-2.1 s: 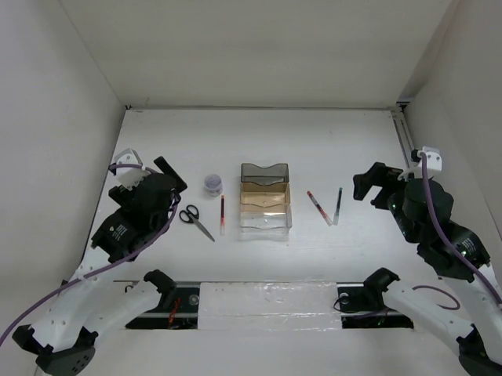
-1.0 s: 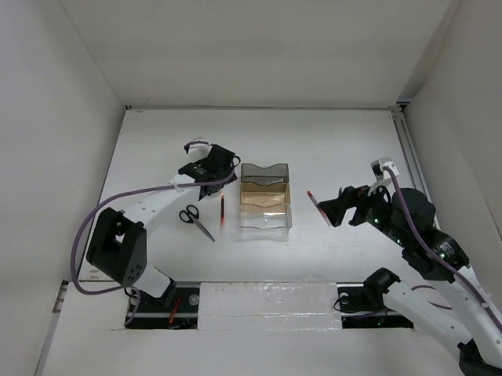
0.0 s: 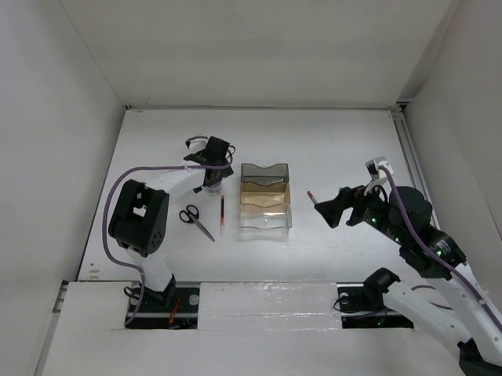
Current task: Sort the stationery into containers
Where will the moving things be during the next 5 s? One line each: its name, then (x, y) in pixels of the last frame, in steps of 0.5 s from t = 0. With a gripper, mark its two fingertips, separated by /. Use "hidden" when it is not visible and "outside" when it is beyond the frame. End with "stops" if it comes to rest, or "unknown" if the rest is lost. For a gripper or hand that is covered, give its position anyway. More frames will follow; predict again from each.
small clear jar of paper clips: (213, 185) (213, 185) hidden hidden (253, 161) (259, 170) (261, 173) stops
robot's left gripper: (202, 185)/(223, 174) (205, 187)/(221, 180) (204, 188)/(217, 182) (219, 150)/(233, 144) (252, 160)/(267, 158) (253, 166)/(267, 164) (252, 174)/(267, 172) (253, 176)/(267, 174) (252, 177)/(272, 174) (254, 170)/(281, 167) (243, 155)/(271, 149)
robot's right gripper: (315, 204)/(338, 195) (315, 204)/(337, 195) (315, 203)/(338, 195) (317, 201)/(340, 194) (325, 197)/(350, 192) (325, 198)/(350, 193) (324, 197)/(350, 192) (324, 197)/(350, 192) (324, 197)/(350, 192) (318, 199)/(343, 194) (308, 199)/(333, 202)

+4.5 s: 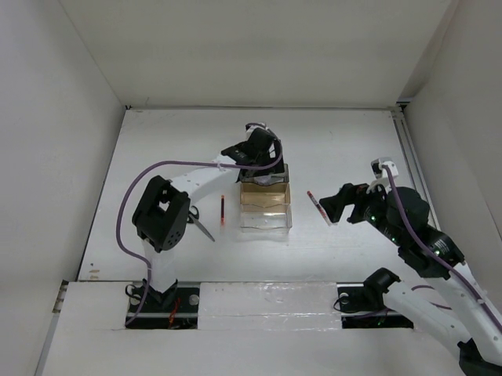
red pen: (319, 208) (319, 208) (319, 208) (319, 208) (319, 208) (318, 206) (313, 196) (278, 174) (263, 187) (263, 190) (264, 191)
robot's left gripper: (255, 171)/(280, 168) (245, 156)/(273, 150) (200, 158)/(229, 146) (189, 170)/(219, 157) (187, 171)/(217, 159) (184, 170)/(215, 158) (184, 171)/(214, 158) (187, 173)/(217, 162) (173, 184)/(204, 172) (173, 189)/(204, 178) (174, 190)/(205, 179)
robot's right gripper: (320, 198)/(345, 194) (307, 200)/(332, 203) (310, 201)/(333, 205) (309, 202)/(327, 205) (313, 204)/(325, 206) (319, 206)/(319, 206) (316, 191)/(317, 191) (276, 172)/(276, 172) (261, 192)/(261, 192) (260, 191)/(260, 191) (264, 189)/(265, 186)

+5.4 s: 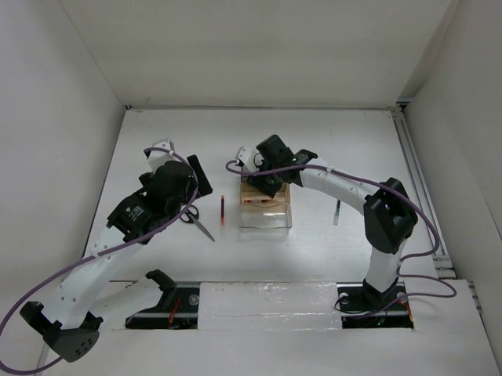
green pen: (338, 206) (338, 206) (338, 206) (338, 205) (336, 202) (309, 177) (261, 182) (264, 185) hidden (265, 201) (265, 201)
robot's left gripper: (174, 189)/(205, 179) (177, 187)/(208, 176) (175, 189)/(205, 178) (176, 189)/(206, 179) (175, 187)/(205, 177) (174, 187)/(204, 177) (174, 188)/(205, 178) (174, 188)/(204, 178) (174, 188)/(205, 178) (183, 193)/(213, 183) (198, 201)/(225, 192)
robot's right gripper: (262, 194)/(268, 180) (282, 155)/(307, 144) (332, 177)/(353, 184) (334, 193)/(348, 199) (343, 198)/(343, 198) (308, 169)/(308, 169) (255, 177)/(255, 177) (256, 182)/(256, 182) (255, 200)/(263, 176) (265, 165)/(287, 144) (284, 182)/(303, 154)

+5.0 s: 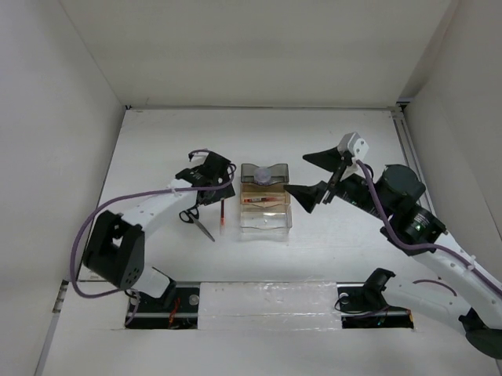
dark red pen with orange tip: (222, 215) (222, 215) (220, 215) (219, 213) (216, 191) (243, 181) (267, 183) (267, 193) stops
robot's left gripper: (198, 202)/(225, 194) (208, 207)/(228, 201) (212, 208)/(224, 204) (216, 204)/(217, 204) (205, 179)/(206, 178) (239, 160)/(240, 160) (260, 173)/(261, 172) (261, 186)/(262, 185) (257, 191)/(258, 190) (253, 185)/(254, 184) (254, 183)/(254, 182)
robot's right gripper: (284, 184)/(303, 156) (281, 190)/(298, 162) (280, 190)/(296, 163) (282, 190)/(298, 163) (286, 187)/(303, 161) (303, 170)/(326, 152) (324, 164)/(349, 151) (322, 166)/(347, 155) (318, 170)/(342, 158) (315, 174)/(339, 160) (313, 176)/(336, 161)

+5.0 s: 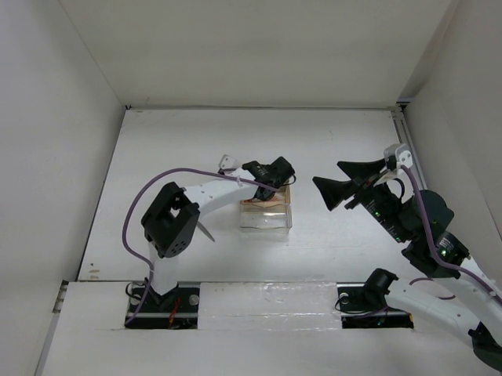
dark red pen with orange tip: (268, 193) (268, 196) (268, 198) hidden (264, 204) stops
robot's left gripper: (254, 183)/(254, 182) (256, 186)/(257, 185) (255, 191)/(258, 186) (258, 192)/(270, 175) (169, 186)/(173, 156) (167, 213)/(177, 188) (171, 208)/(182, 189) (181, 205)/(192, 193) (193, 198)/(204, 188) stops
robot's right gripper: (313, 176)/(336, 161) (312, 177)/(335, 163) (311, 178)/(335, 163) (311, 178)/(334, 163) (313, 174)/(336, 164) (299, 180)/(319, 167) (296, 183)/(316, 170) (294, 183)/(313, 170) (292, 184)/(311, 171) stops

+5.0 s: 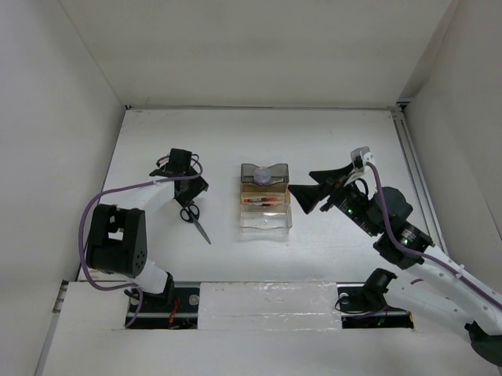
black-handled scissors: (195, 222) (195, 222) (195, 220) (194, 213) (191, 192) (192, 182) (193, 180) (192, 179) (202, 177) (236, 180) (258, 198)
robot's left gripper: (194, 200)/(204, 190) (194, 204)/(203, 196) (199, 202)/(202, 199) (202, 199)/(202, 199) (196, 171)/(197, 170) (195, 155)/(196, 154) (199, 158)/(199, 158) (198, 158)/(198, 158) (188, 164)/(204, 154) (159, 157)/(184, 140) (156, 177)/(184, 163)
robot's right gripper: (289, 185)/(309, 172) (289, 185)/(308, 172) (289, 185)/(309, 173) (288, 186)/(308, 173) (264, 194)/(280, 180) (216, 190)/(230, 175) (188, 181)/(200, 167) (186, 174)/(189, 170) (191, 178)/(192, 176) (226, 180)/(227, 177) (256, 203)/(256, 201)

